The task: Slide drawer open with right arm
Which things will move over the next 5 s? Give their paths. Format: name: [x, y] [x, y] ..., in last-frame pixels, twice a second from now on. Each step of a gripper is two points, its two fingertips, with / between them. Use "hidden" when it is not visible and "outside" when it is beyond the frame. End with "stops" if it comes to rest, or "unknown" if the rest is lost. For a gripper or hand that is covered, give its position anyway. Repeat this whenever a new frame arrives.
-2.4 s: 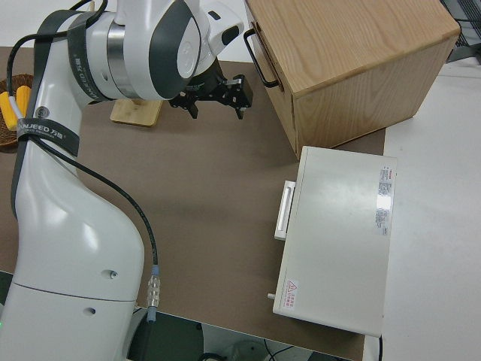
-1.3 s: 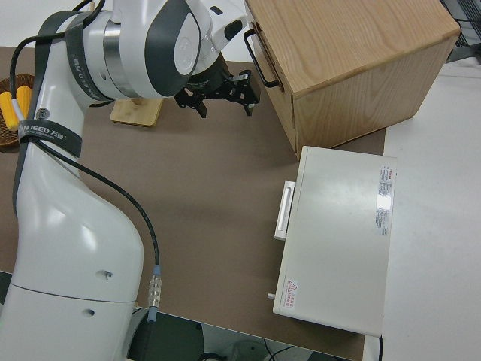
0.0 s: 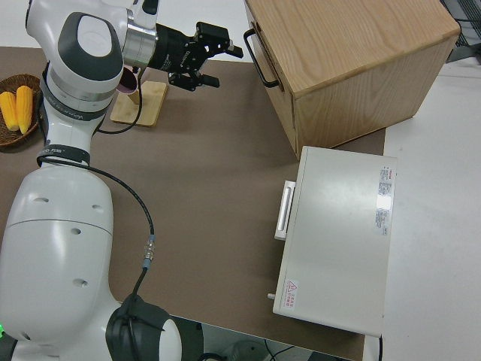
wooden drawer with black handle: [319, 47] [319, 47] [319, 47] [319, 47] [319, 47] [319, 47] [319, 47] [319, 47] [315, 49] [303, 53] [284, 60]
black robot gripper: [218, 83]/[242, 54] [223, 76]/[237, 45] [231, 72]/[237, 41] [241, 70]/[238, 39] [249, 68]/[241, 40] [255, 67]/[248, 42] [259, 62]/[254, 48] [260, 59]/[258, 52] [257, 60]/[254, 53] [244, 65]/[242, 58] [224, 73]/[222, 66]

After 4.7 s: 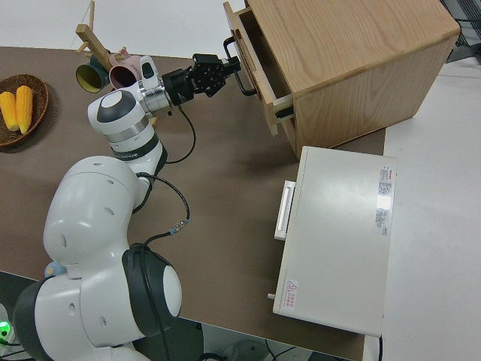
wooden drawer with black handle: [299, 54] [276, 63] [253, 71] [232, 79] [218, 85] stops
small green carton: hidden hidden [241, 89] [229, 94] [214, 101] stops
black robot gripper: [240, 67]/[238, 60] [216, 76]/[214, 70] [192, 86]/[190, 79] [171, 95]/[169, 88] [156, 101]/[154, 95] [153, 104]/[150, 96] [148, 110]/[143, 97] [143, 115]/[136, 97] [137, 118]/[130, 98] [126, 117]/[127, 97] [124, 114]/[138, 98]

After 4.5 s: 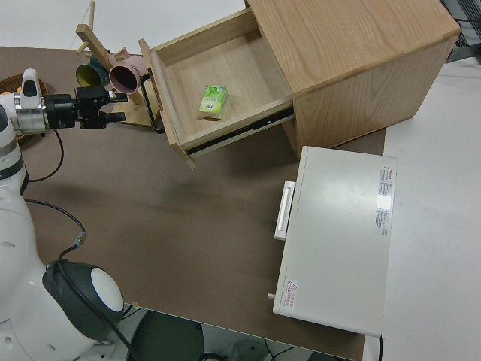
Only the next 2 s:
black robot gripper: [125, 117]/[127, 97] [124, 113]/[138, 98] [123, 110]/[150, 99] [146, 108]/[180, 104] [171, 106]/[213, 109]

